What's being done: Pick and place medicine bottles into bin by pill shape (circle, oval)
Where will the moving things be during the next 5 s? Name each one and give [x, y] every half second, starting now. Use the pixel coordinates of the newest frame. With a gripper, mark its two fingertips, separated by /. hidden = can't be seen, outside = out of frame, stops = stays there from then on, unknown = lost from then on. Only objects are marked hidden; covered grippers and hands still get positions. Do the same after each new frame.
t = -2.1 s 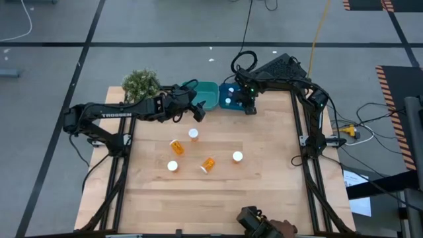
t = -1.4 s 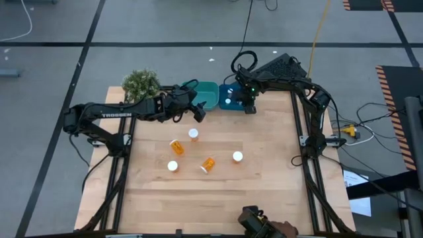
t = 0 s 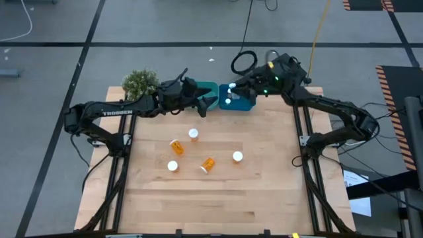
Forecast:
small clear bottle with white cap: [232, 90] [232, 94] [230, 98] stops
robot's left gripper: [212, 90]/[218, 98] [224, 94]/[228, 102] [228, 101]/[230, 108] stops
robot's right gripper: [231, 89]/[231, 87] [231, 95]/[230, 92] [229, 97]/[229, 93] [228, 100]/[227, 96] [228, 100]/[227, 96] [228, 101]/[227, 96] [238, 108]/[236, 100] [237, 94]/[239, 85] [228, 102]/[228, 94] [229, 101]/[229, 96] [230, 99]/[230, 94]

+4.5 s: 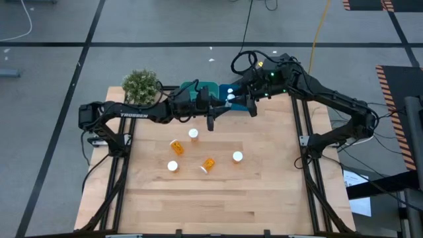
small clear bottle with white cap: [229, 100] [231, 99] [236, 95] [239, 95] [245, 96] [243, 99] [243, 102] stops
robot's left gripper: [230, 102]/[231, 107] [228, 101]/[230, 108] [225, 108]/[230, 118] [223, 113]/[227, 123] [222, 113]/[226, 122] [222, 113]/[226, 122] [221, 113]/[226, 122] [221, 113]/[226, 122] [221, 113]/[226, 122] [216, 116]/[222, 124] [189, 127]/[197, 131]
robot's right gripper: [229, 101]/[229, 96] [230, 99]/[230, 94] [234, 93]/[235, 89] [239, 95]/[241, 91] [243, 95]/[245, 91] [240, 99]/[243, 95] [240, 102]/[242, 98] [240, 102]/[243, 99] [240, 102]/[243, 98] [240, 99]/[243, 95] [248, 94]/[251, 90]

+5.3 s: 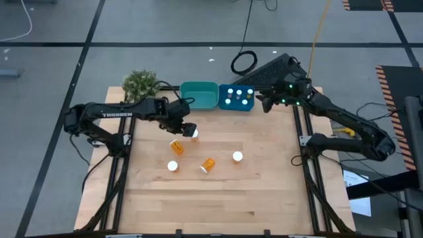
orange pill bottle with white cap: [194, 135] [194, 135] [194, 135] [194, 135] [195, 135] [197, 136] [197, 128] [198, 108] [190, 97] [187, 88] [190, 88]
robot's left gripper: [183, 132]/[192, 134] [185, 132]/[194, 133] [188, 130]/[199, 135] [186, 129]/[199, 135] [190, 131]/[199, 137] [192, 131]/[200, 136] [194, 130]/[202, 135] [193, 108]/[201, 112] [185, 93]/[192, 97] [181, 86]/[188, 91] [186, 84]/[192, 89]

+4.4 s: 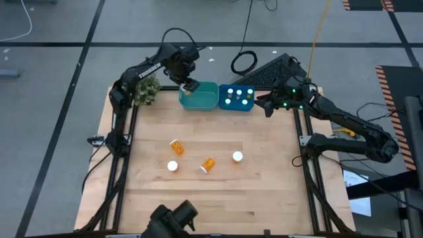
orange pill bottle with white cap: [186, 89] [190, 87] [190, 92] [190, 93] stops
robot's left gripper: [181, 86]/[188, 91] [186, 83]/[192, 88] [186, 88]/[192, 93] [188, 88]/[194, 93] [186, 91]/[193, 96] [185, 90]/[193, 97] [185, 83]/[195, 90] [187, 84]/[196, 93] [184, 96]/[191, 106] [181, 111]/[187, 122] [184, 111]/[189, 122]
robot's right gripper: [254, 101]/[256, 97] [252, 102]/[255, 99] [251, 100]/[254, 97] [251, 100]/[254, 97] [251, 101]/[254, 97] [251, 102]/[254, 98] [251, 107]/[253, 104] [247, 116]/[250, 111] [234, 144]/[242, 136] [236, 155]/[248, 153] [232, 154]/[244, 152]

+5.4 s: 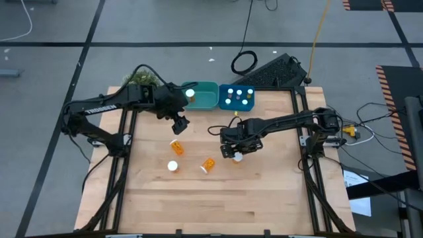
orange pill bottle with white cap: [237, 157] [237, 157] [237, 157] [230, 148] [223, 139] [220, 111] [217, 82] [213, 81] [211, 83] [210, 89] [208, 96]
robot's left gripper: [184, 110]/[189, 122] [183, 108]/[189, 120] [183, 108]/[188, 120] [183, 106]/[188, 117] [172, 104]/[179, 114] [169, 104]/[178, 113] [167, 111]/[176, 119] [168, 112]/[177, 119] [174, 107]/[182, 115] [181, 99]/[188, 108] [200, 91]/[204, 104]
robot's right gripper: [232, 156]/[244, 153] [233, 156]/[242, 154] [231, 157]/[241, 155] [233, 157]/[241, 155] [220, 137]/[227, 137] [216, 97]/[222, 98] [219, 75]/[225, 76] [211, 79]/[217, 78] [210, 84]/[215, 81] [210, 88]/[215, 84] [206, 95]/[211, 94]

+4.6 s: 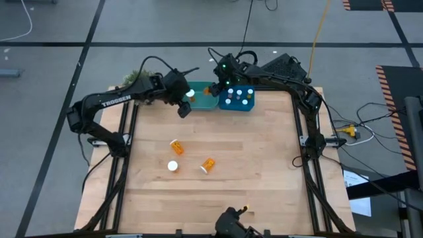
orange pill bottle with white cap: [210, 91] [207, 97] [205, 99] [204, 98] [201, 91] [198, 61] [203, 62] [206, 64] [208, 84] [205, 101] [203, 96]
robot's left gripper: [184, 97]/[190, 106] [202, 90]/[206, 104] [204, 94]/[207, 106] [203, 93]/[206, 101] [200, 88]/[204, 96] [201, 61]/[206, 65] [208, 62]/[210, 66] [212, 66]/[214, 71] [213, 68]/[214, 75] [212, 68]/[214, 77] [195, 92]/[199, 100]
robot's right gripper: [209, 90]/[214, 87] [206, 95]/[210, 95] [204, 94]/[208, 95] [203, 92]/[207, 94] [209, 79]/[214, 81] [214, 82]/[214, 77] [205, 75]/[203, 70] [206, 77]/[204, 72] [207, 78]/[203, 71] [207, 80]/[204, 74] [216, 89]/[215, 85]

